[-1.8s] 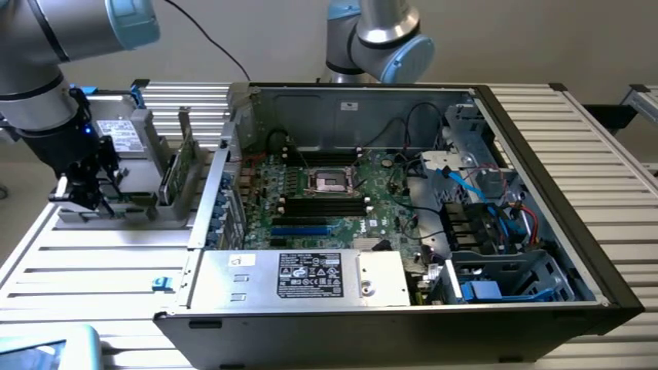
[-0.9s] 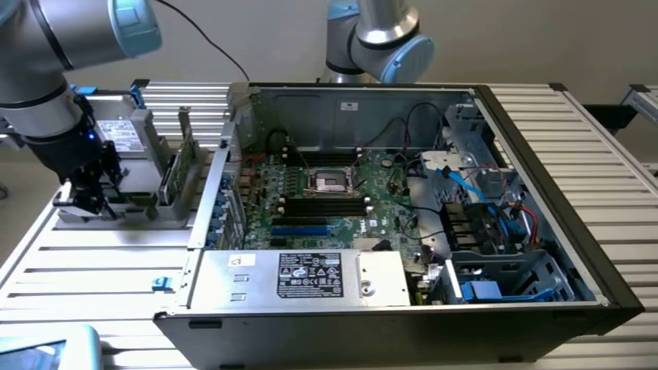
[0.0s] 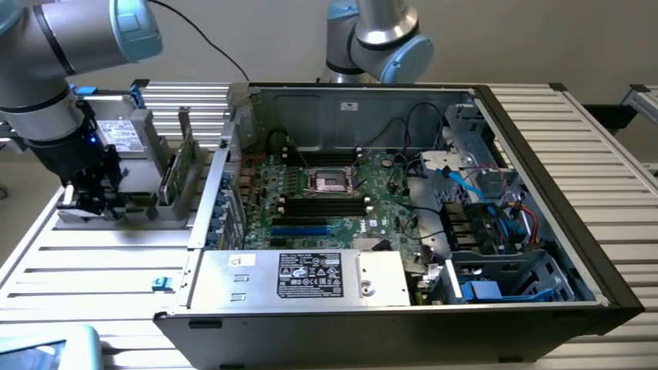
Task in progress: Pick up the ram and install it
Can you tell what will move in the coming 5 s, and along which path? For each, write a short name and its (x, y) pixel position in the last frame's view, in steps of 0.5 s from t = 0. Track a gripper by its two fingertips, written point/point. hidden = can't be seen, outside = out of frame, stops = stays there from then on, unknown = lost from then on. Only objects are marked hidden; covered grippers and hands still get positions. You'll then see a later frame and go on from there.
green RAM stick: (105, 210) (105, 210) (101, 205) (95, 198) (86, 188) (78, 178) (73, 168) (71, 156) (70, 143) (72, 131) (77, 120)
gripper: (118, 206)/(111, 220) (115, 211)/(113, 216) (111, 206)/(110, 208) (105, 197)/(104, 199) (98, 188)/(97, 189) (91, 177)/(90, 179) (85, 166)/(84, 168) (85, 155)/(84, 156) (86, 142)/(85, 144) (88, 128)/(87, 130) (94, 117)/(93, 119)

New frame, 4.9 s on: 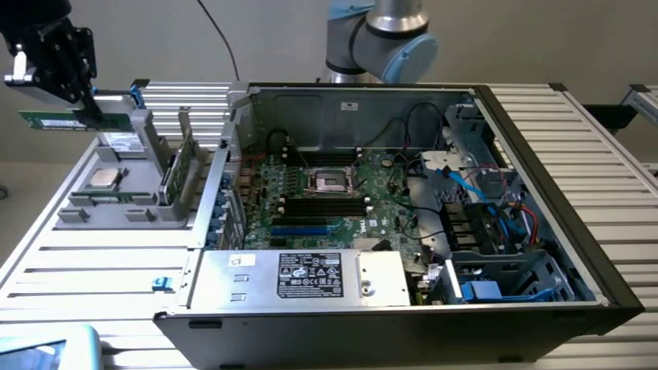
green RAM stick: (75, 121) (86, 115) (101, 112) (119, 110) (136, 107) (154, 105) (173, 105) (190, 105) (209, 105) (227, 105) (245, 105)
gripper: (93, 119)/(91, 121) (102, 112)/(100, 114) (118, 110)/(117, 112) (136, 108)/(134, 109) (152, 103)/(151, 105) (170, 102)/(169, 104) (189, 102)/(188, 104) (207, 102)/(207, 104) (224, 102)/(224, 104) (242, 102)/(242, 104) (260, 102)/(260, 103)

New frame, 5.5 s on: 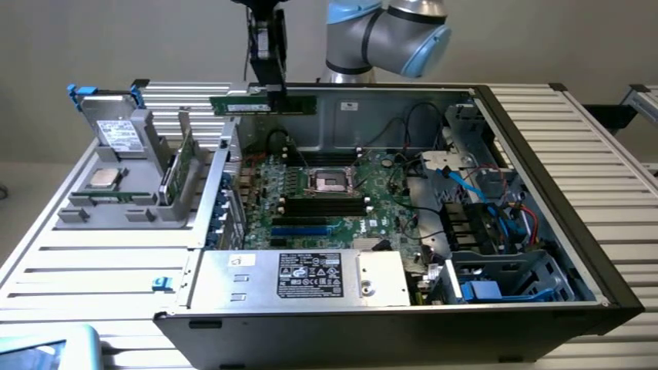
green RAM stick: (263, 105) (282, 105) (295, 104) (305, 104) (315, 102) (322, 100) stops
gripper: (278, 101)/(278, 103) (296, 102)/(296, 103) (310, 101)/(311, 102) (321, 99)/(322, 101) (330, 98)/(330, 99) (337, 96)/(337, 97) stops

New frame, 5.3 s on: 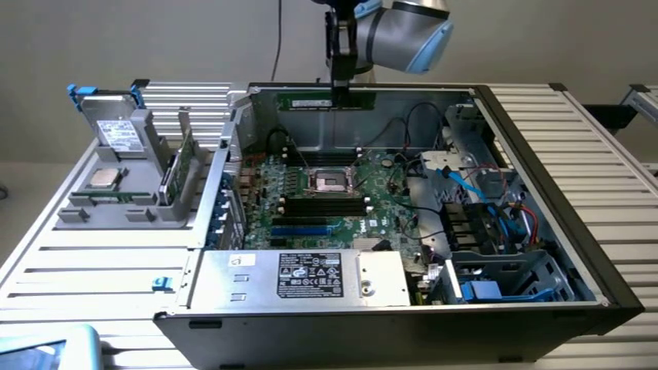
green RAM stick: (326, 102) (325, 105) (324, 107) (324, 110) (324, 112) (324, 113) (324, 115) (324, 118) (325, 120) stops
gripper: (340, 97)/(340, 98) (339, 100)/(339, 101) (338, 102)/(338, 104) (337, 107)/(338, 108) (337, 109)/(338, 110) (337, 109)/(338, 111) (337, 111)/(338, 112) (338, 113)/(338, 114) (338, 116)/(338, 118) stops

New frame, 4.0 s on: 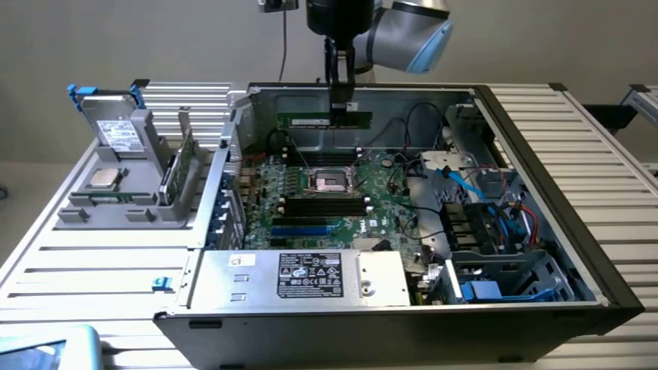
green RAM stick: (325, 120) (325, 122) (325, 124) (325, 126) (325, 128) (325, 129) (325, 131) (325, 133) (325, 137) (325, 141) (325, 145)
gripper: (338, 116)/(338, 118) (338, 119)/(338, 121) (338, 121)/(338, 123) (338, 122)/(338, 124) (338, 124)/(338, 126) (338, 125)/(338, 127) (338, 126)/(338, 128) (338, 128)/(338, 130) (338, 133)/(338, 134) (338, 137)/(338, 138) (338, 141)/(338, 142)

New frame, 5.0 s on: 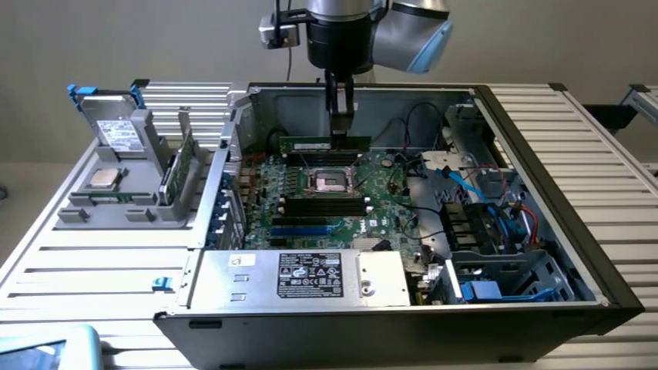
green RAM stick: (325, 145) (325, 149) (325, 153) (325, 158) (325, 162) (325, 166) (325, 170) (325, 175) (325, 180) (325, 184) (325, 188)
gripper: (338, 141)/(338, 142) (338, 145)/(338, 146) (338, 149)/(338, 151) (338, 154)/(338, 155) (338, 158)/(338, 160) (337, 163)/(338, 165) (337, 167)/(337, 169) (337, 172)/(337, 174) (337, 178)/(337, 179) (337, 181)/(337, 183) (337, 185)/(337, 186)

